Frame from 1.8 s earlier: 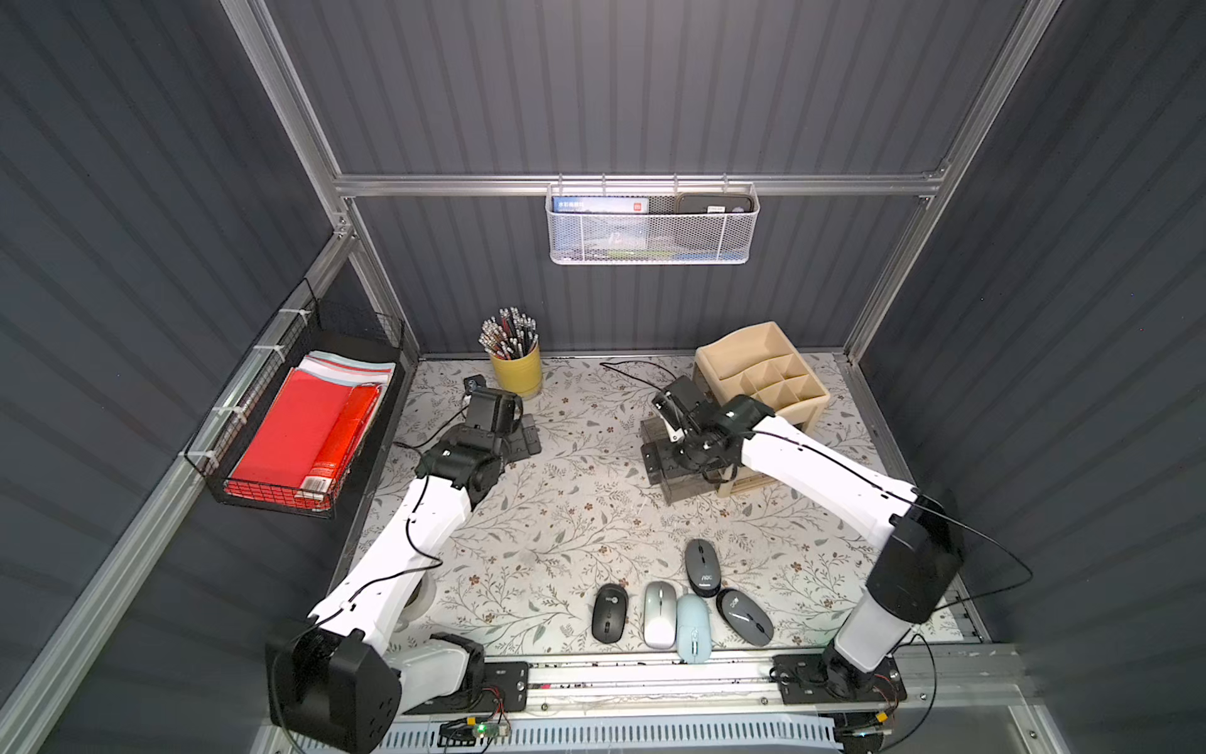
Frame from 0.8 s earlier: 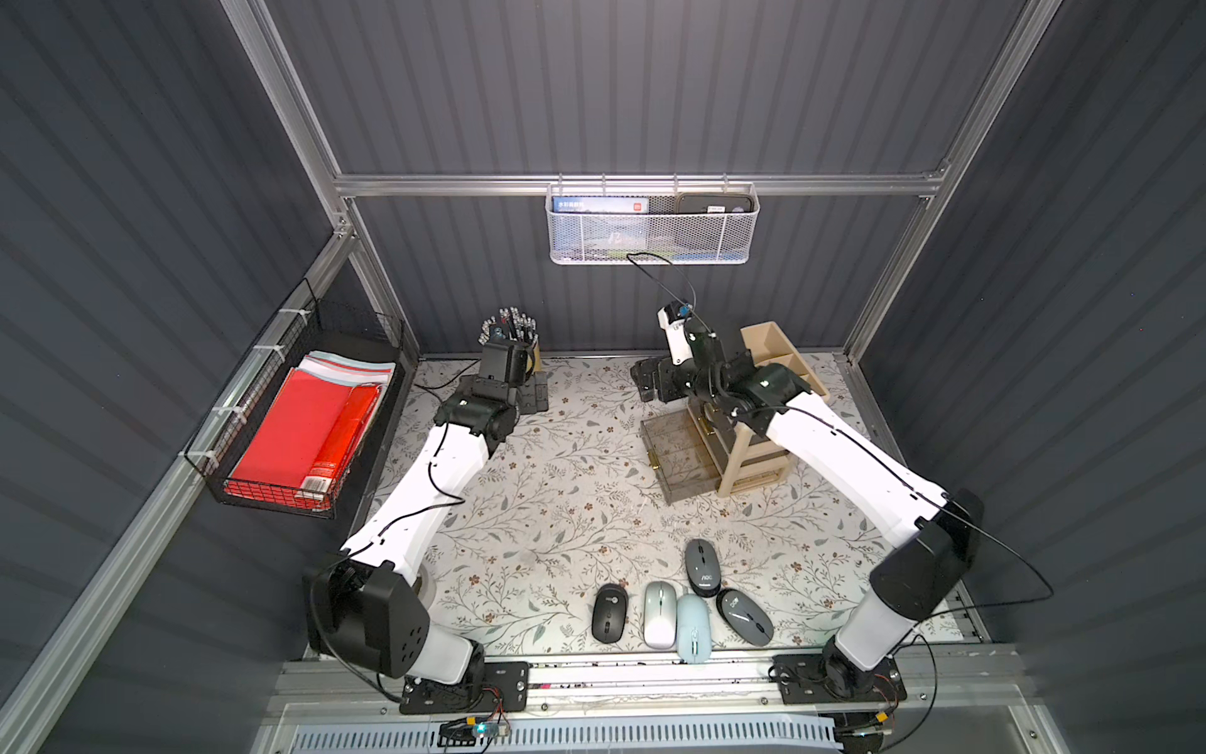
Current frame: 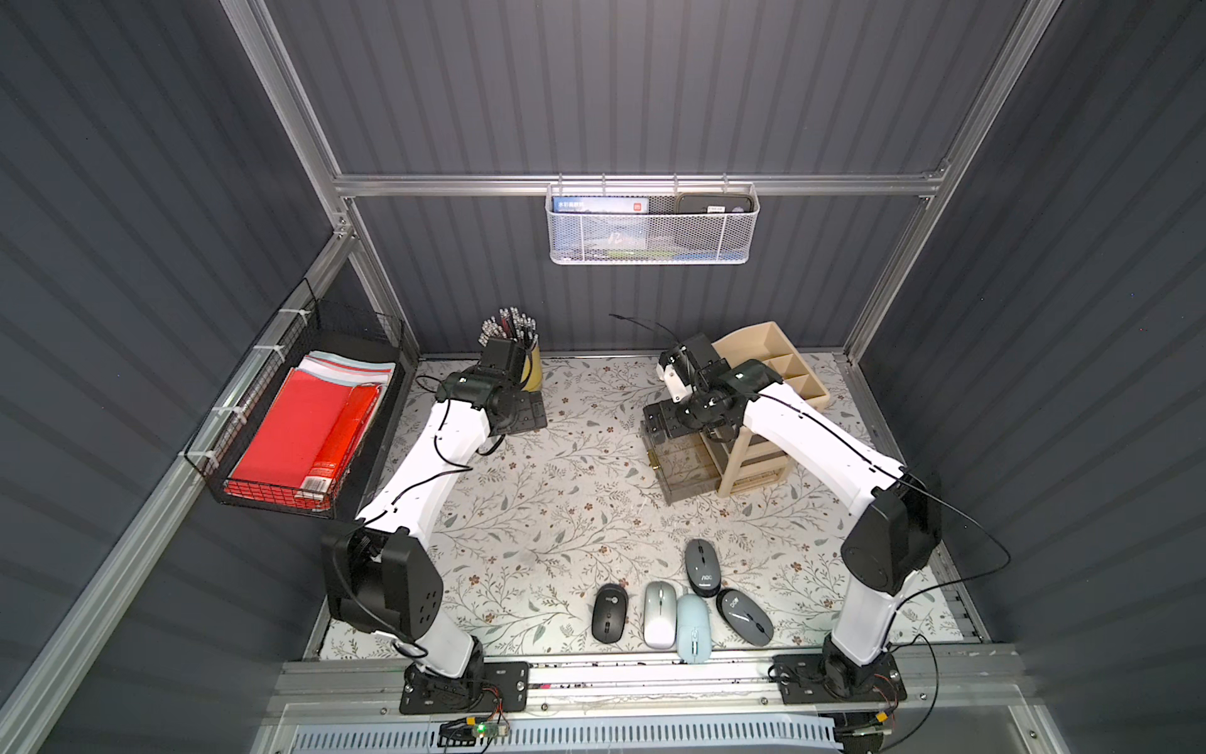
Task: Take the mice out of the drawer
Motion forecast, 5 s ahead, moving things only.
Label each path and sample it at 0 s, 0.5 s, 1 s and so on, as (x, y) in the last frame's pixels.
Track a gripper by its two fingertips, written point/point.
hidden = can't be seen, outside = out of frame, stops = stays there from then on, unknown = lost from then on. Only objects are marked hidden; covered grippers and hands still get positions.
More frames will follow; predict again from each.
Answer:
left gripper: (545, 426)/(541, 398) (545, 429)/(539, 399) (504, 402)/(453, 384) (511, 415)/(476, 395) (523, 424)/(503, 402) (501, 406)/(439, 398) (493, 379)/(417, 373) (502, 376)/(441, 362) (523, 405)/(496, 381) (539, 428)/(539, 396) (540, 426)/(540, 394)
right gripper: (652, 441)/(643, 409) (652, 442)/(643, 410) (652, 444)/(643, 412) (651, 446)/(643, 414) (650, 447)/(642, 415) (649, 447)/(640, 415) (648, 447)/(639, 415) (650, 447)/(640, 415) (653, 448)/(643, 416) (657, 444)/(655, 412) (666, 419)/(705, 390)

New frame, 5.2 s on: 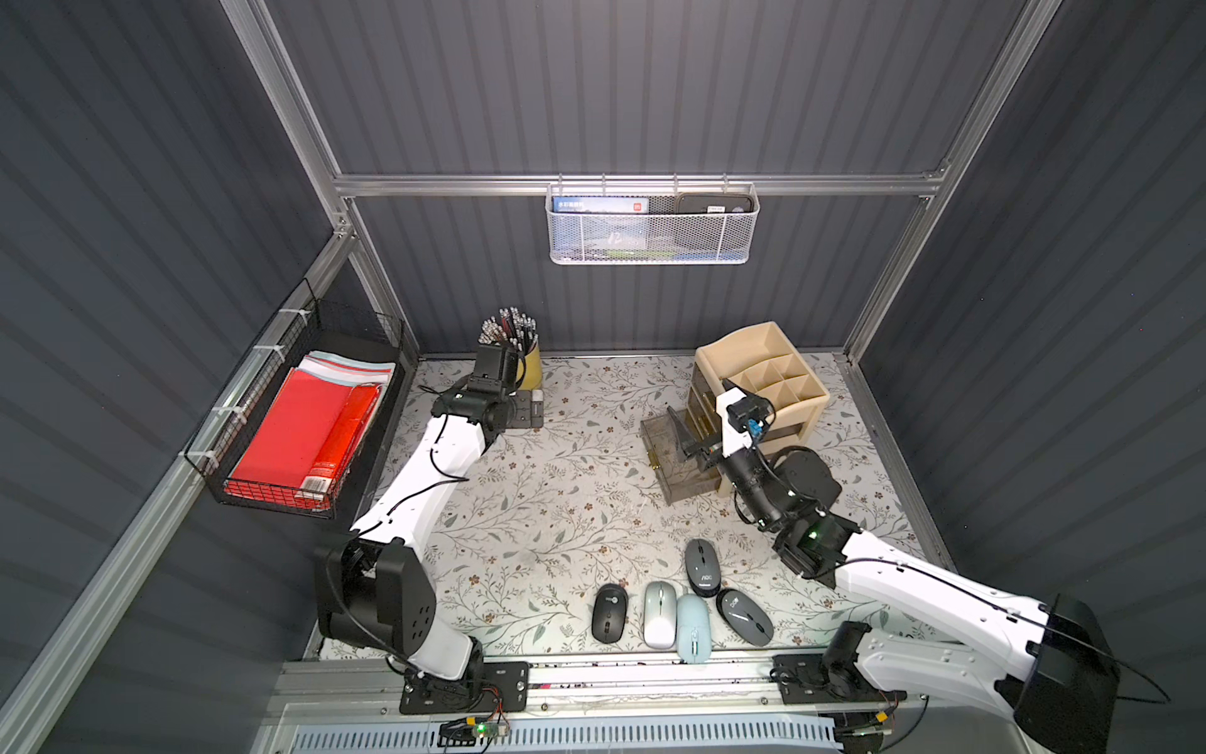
left gripper: (541, 426)/(541, 394) (541, 426)/(541, 394) (516, 402)/(464, 390) (497, 418)/(429, 411) (495, 421)/(425, 415) (509, 371)/(452, 356) (531, 400)/(518, 373) (534, 414)/(532, 382) stops
right gripper: (669, 409)/(726, 381) (683, 398)/(745, 370) (680, 398)/(742, 371) (680, 398)/(742, 373) (680, 398)/(742, 373) (686, 395)/(748, 370) (691, 392)/(753, 368) (690, 389)/(754, 366) (657, 382)/(665, 343) (639, 412)/(629, 381) (637, 420)/(626, 392)

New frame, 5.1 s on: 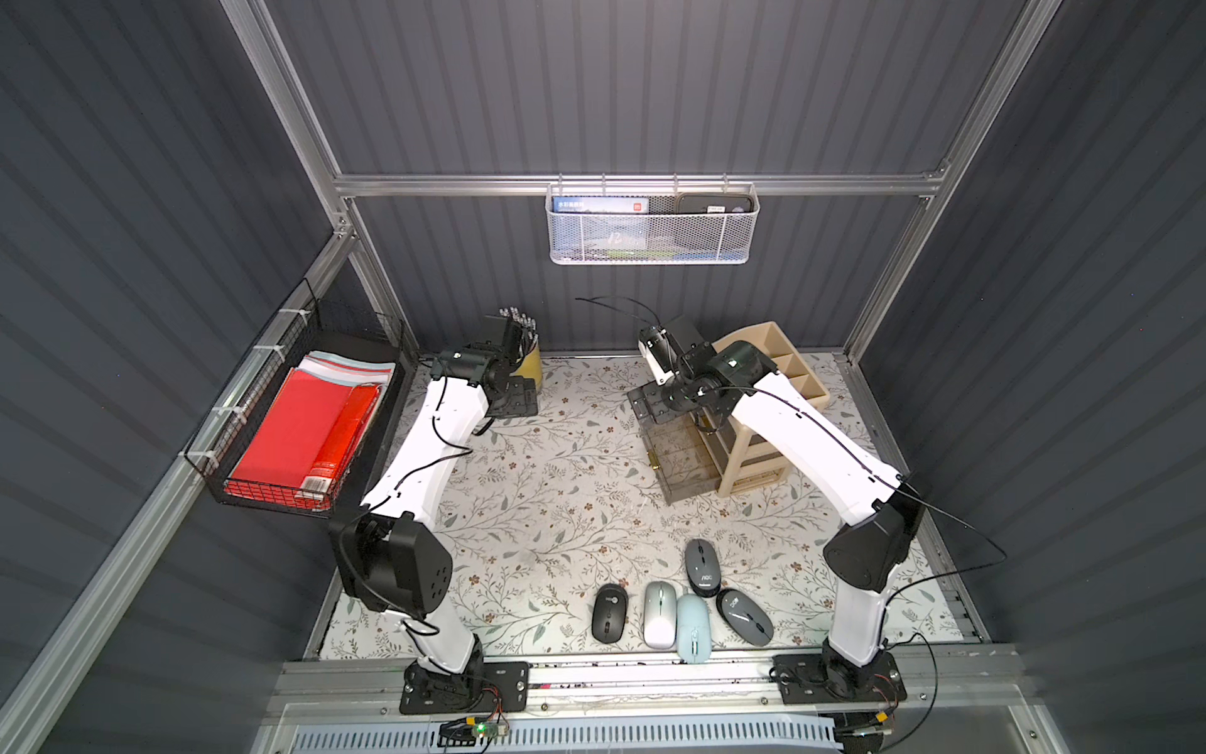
translucent brown drawer: (680, 456) (680, 456) (680, 456) (680, 456) (680, 456) (680, 456) (680, 456) (680, 456) (680, 456) (687, 454) (705, 453)
left gripper: (537, 413)/(533, 381) (536, 423)/(534, 396) (540, 423)/(539, 395) (541, 434)/(540, 405) (542, 434)/(542, 406) (544, 435)/(544, 407) (541, 440)/(540, 413) (537, 445)/(533, 420) (575, 475)/(574, 447) (638, 475)/(638, 446) (641, 458)/(640, 431)
right gripper: (637, 420)/(626, 392) (637, 420)/(626, 392) (638, 420)/(626, 392) (642, 424)/(631, 389) (640, 430)/(629, 387) (625, 431)/(614, 394) (648, 435)/(639, 397) (680, 439)/(675, 398) (790, 406)/(804, 366) (866, 394)/(883, 361) (866, 408)/(873, 380)

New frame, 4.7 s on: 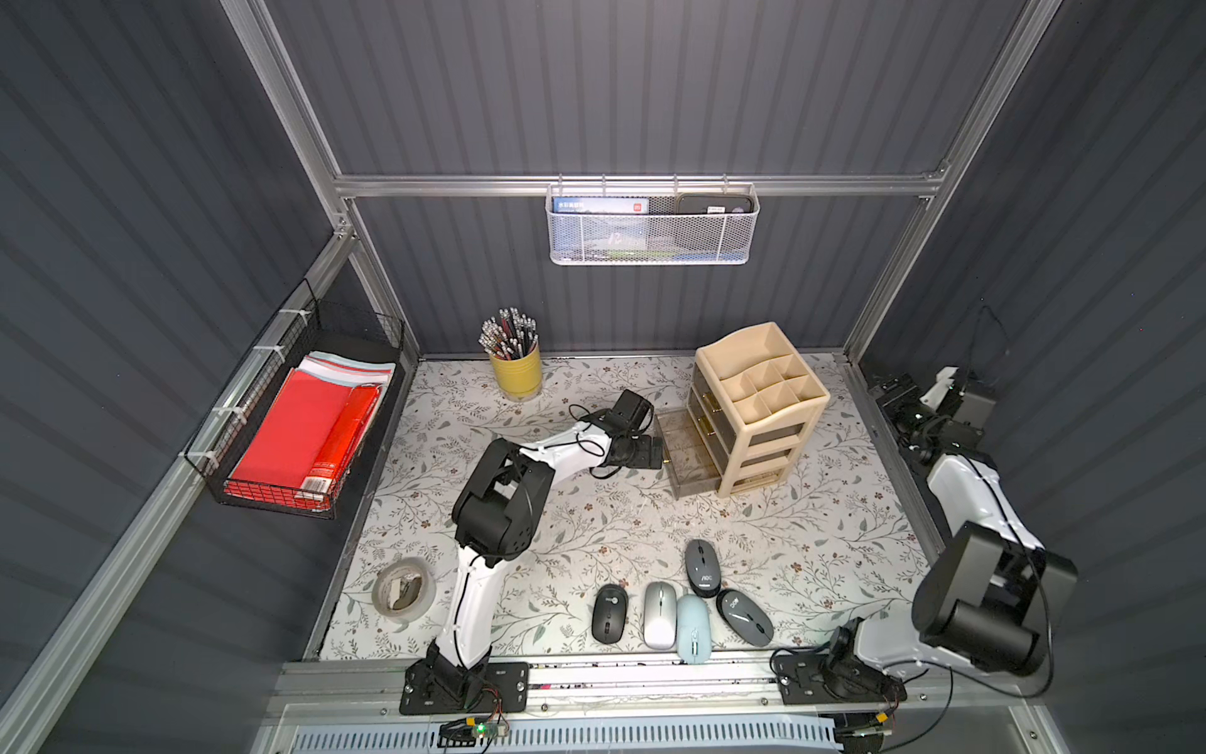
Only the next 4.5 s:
translucent brown drawer: (692, 452) (713, 453) (735, 454) stops
left gripper: (661, 467)/(661, 439) (627, 451)/(627, 425) (594, 435)/(592, 411) (693, 454)/(699, 422) (629, 462)/(635, 439) (550, 458)/(527, 445) (515, 470)/(478, 461) (513, 479)/(473, 471) stops
right gripper: (880, 403)/(893, 377) (857, 411)/(860, 383) (835, 418)/(827, 388) (844, 434)/(857, 407) (842, 445)/(859, 420) (815, 462)/(835, 435) (799, 475)/(819, 447) (793, 484)/(806, 455) stops

